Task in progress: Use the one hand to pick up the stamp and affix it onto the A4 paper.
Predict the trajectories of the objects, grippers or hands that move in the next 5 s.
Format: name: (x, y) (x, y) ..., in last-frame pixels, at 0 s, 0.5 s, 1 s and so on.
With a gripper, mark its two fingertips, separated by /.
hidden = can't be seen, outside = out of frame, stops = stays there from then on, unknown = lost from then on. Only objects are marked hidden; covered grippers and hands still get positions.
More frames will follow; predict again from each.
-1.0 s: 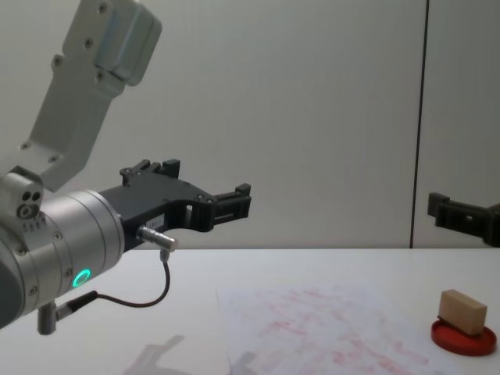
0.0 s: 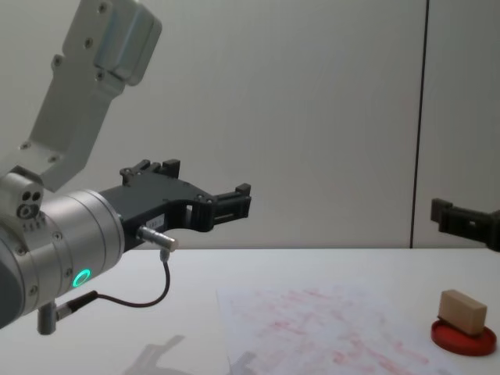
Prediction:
wooden block stamp: (462, 312) (462, 312) (462, 312) (462, 312) (462, 312) (461, 312) (451, 297) (401, 277) (365, 302) (353, 337) (350, 360)
right gripper: (436, 209)/(498, 203) (438, 245)/(498, 236) (441, 281)/(498, 269) (441, 305)/(497, 293) (437, 313)/(489, 302) (448, 311)/(475, 305) (442, 295)/(462, 290) (394, 273)/(412, 268) (357, 300)/(377, 294) (345, 336)/(364, 328) (341, 360)/(361, 351)

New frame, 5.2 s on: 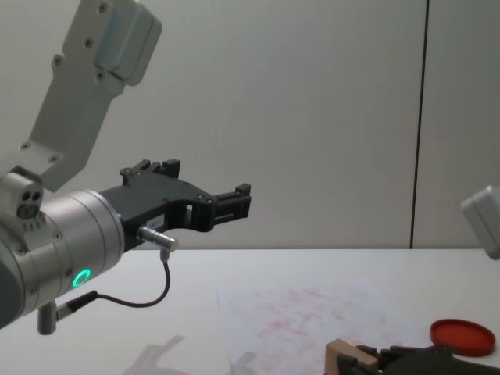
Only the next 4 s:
wooden block stamp: (351, 366) (359, 339) (367, 312) (412, 276) (459, 275) (469, 294) (468, 310) (469, 315) (469, 315)
right gripper: (342, 366)/(362, 357) (351, 337)/(370, 329) (359, 308)/(379, 302) (404, 272)/(424, 266) (452, 272)/(472, 266) (461, 290)/(480, 285) (458, 308)/(480, 303) (452, 315)/(485, 307) (439, 303)/(494, 291)

